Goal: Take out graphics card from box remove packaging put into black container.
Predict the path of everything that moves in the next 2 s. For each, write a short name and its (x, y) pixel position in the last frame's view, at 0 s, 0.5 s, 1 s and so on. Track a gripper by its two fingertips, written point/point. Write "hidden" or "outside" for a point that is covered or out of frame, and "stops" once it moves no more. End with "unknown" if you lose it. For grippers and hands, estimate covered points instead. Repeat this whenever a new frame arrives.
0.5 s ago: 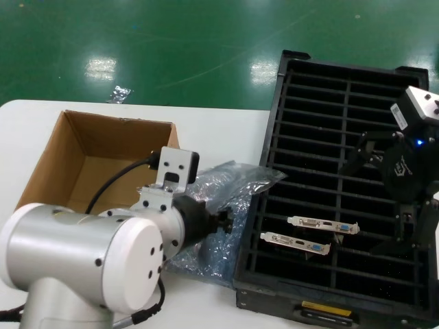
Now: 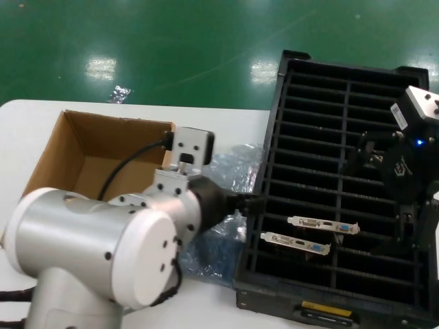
robot's left gripper: (218, 183)/(256, 192) (200, 152)/(257, 176) (186, 125)/(248, 168) (213, 140)/(274, 187) (206, 146)/(269, 189)
robot's right gripper: (375, 253)/(344, 177) (375, 253)/(344, 177) (317, 254)/(296, 177) (234, 243)/(236, 164) (203, 211)/(233, 140)

